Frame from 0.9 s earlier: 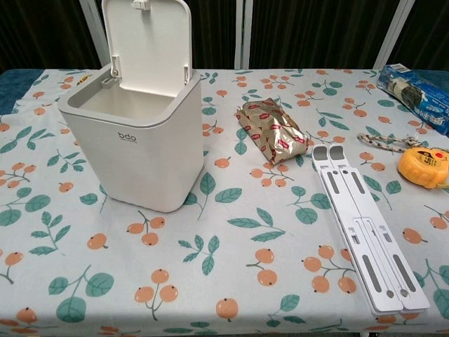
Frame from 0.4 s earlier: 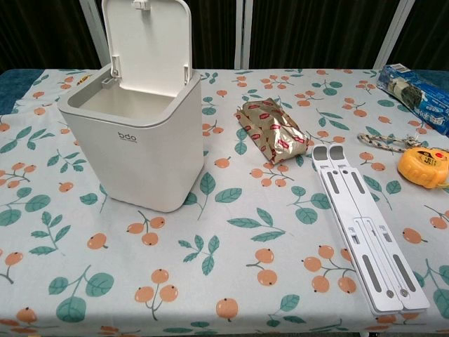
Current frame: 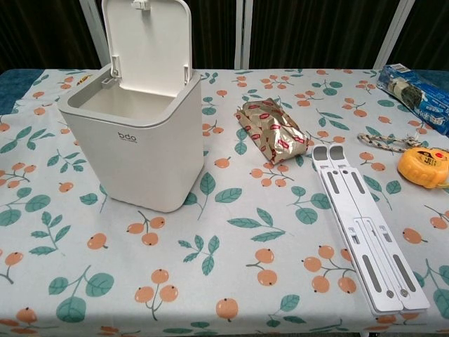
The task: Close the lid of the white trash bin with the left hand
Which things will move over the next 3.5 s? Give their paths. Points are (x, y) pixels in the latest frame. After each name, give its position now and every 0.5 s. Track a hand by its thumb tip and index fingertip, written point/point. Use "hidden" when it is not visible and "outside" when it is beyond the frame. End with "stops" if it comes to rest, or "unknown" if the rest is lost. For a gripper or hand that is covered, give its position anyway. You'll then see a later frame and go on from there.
white trash bin lid: (149, 44) (149, 44) (149, 44) (145, 45) (129, 58) (128, 85) (130, 92) (129, 92)
left hand: outside outside outside (99, 36)/(134, 0) (48, 62)/(96, 0) (53, 119)/(102, 81) (62, 140)/(110, 107) outside

